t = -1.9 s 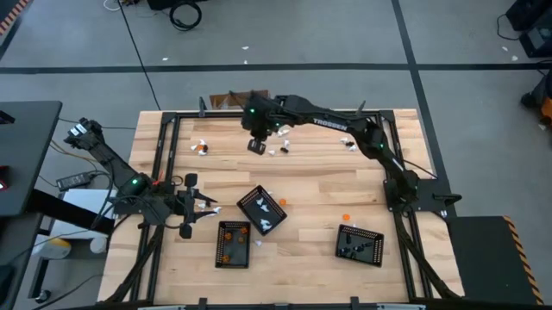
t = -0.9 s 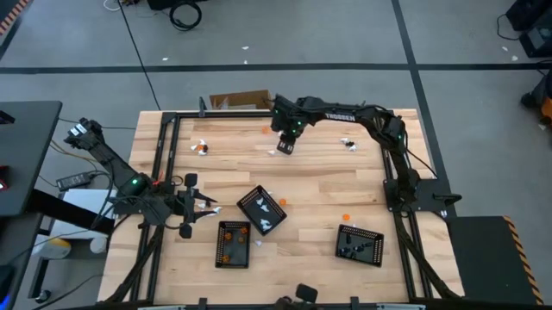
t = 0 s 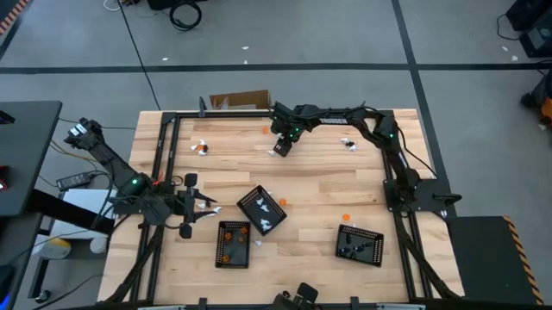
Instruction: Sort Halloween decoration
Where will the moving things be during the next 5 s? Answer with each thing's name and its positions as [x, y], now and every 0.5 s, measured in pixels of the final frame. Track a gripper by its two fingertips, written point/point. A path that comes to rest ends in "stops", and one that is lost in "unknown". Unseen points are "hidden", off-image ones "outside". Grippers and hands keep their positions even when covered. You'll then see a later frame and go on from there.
robot's right gripper: [281, 149]/[286, 142] [283, 149]/[287, 144] [286, 150]/[287, 149] [286, 150]/[287, 149] [292, 151]/[295, 145] [293, 152]/[297, 146] [297, 151]/[303, 142] [300, 156]/[306, 148] [301, 155]/[303, 152] [298, 154]/[298, 153] [283, 152]/[286, 146]

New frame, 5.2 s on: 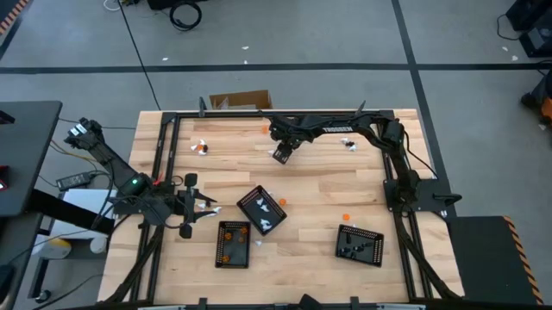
robot's right gripper: [282, 150]/[287, 144] [283, 154]/[288, 149] [287, 155]/[289, 152] [287, 156]/[289, 153] [272, 186]/[273, 183] [260, 210]/[260, 204] [284, 204]/[285, 195] [307, 206]/[309, 197] [332, 210]/[339, 204] [348, 218]/[357, 212] [341, 219]/[352, 213]

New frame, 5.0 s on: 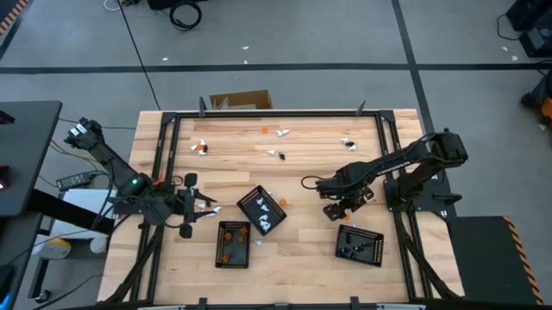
small orange pumpkin: [346, 217] [346, 217] [346, 216] [315, 220] [276, 225] [237, 231] [240, 242] [241, 257] stops
robot's right gripper: [341, 219]/[352, 213] [343, 221]/[354, 216] [344, 218]/[351, 215] [332, 212]/[336, 210] [279, 217]/[282, 214] [235, 237]/[235, 229] [246, 240]/[246, 228] [257, 255]/[259, 242] [260, 257]/[261, 245] [255, 249]/[257, 237] [252, 244]/[253, 235]

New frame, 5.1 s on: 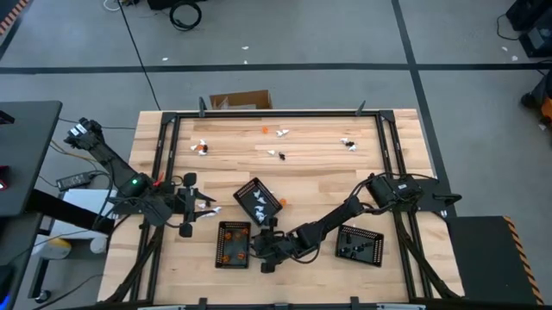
white ghost figurine: [260, 208] [260, 208] [261, 206] [264, 202] [266, 198] stops
robot's left gripper: [216, 201]/[215, 211] [216, 201]/[215, 211] [216, 201]/[215, 211] [216, 199]/[215, 209] [215, 184]/[217, 193] stops
robot's right gripper: [252, 244]/[253, 236] [256, 238]/[257, 234] [259, 230]/[259, 226] [262, 200]/[263, 194] [264, 190]/[265, 180] [274, 157]/[276, 147] [278, 157]/[283, 148] [288, 181]/[293, 172] [287, 199]/[291, 189] [282, 205]/[285, 195] [282, 203]/[284, 198]

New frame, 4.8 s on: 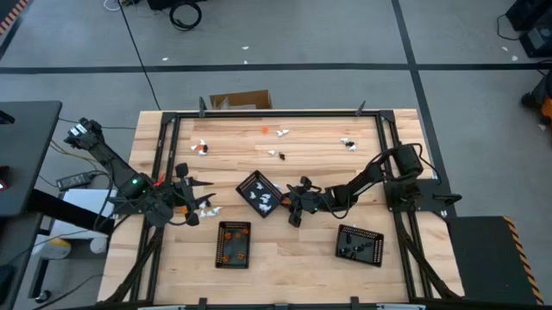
small orange pumpkin: [285, 201] [286, 201] [278, 213] [237, 233] [238, 238] stops
robot's left gripper: [213, 183]/[216, 193] [213, 184]/[216, 193] [215, 184]/[217, 194] [217, 189]/[218, 199] [214, 200]/[213, 211] [191, 212]/[191, 221] [186, 208]/[185, 217] [187, 201]/[186, 209] [189, 202]/[188, 211] [183, 205]/[183, 213] [183, 205]/[184, 217]
robot's right gripper: [281, 204]/[284, 196] [284, 203]/[286, 198] [271, 216]/[272, 210] [234, 246]/[232, 239] [231, 243]/[229, 231] [251, 204]/[252, 191] [275, 168]/[278, 155] [280, 168]/[284, 156] stops

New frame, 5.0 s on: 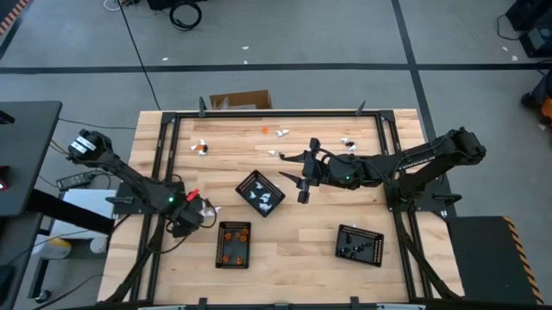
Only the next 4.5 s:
robot's left gripper: [183, 205]/[184, 217] [182, 207]/[184, 215] [184, 207]/[186, 214] [184, 208]/[184, 212] [185, 211]/[185, 213] [187, 211]/[188, 213] [219, 223]/[219, 225] [233, 230]/[233, 237] [210, 204]/[211, 212] [208, 209]/[208, 217]

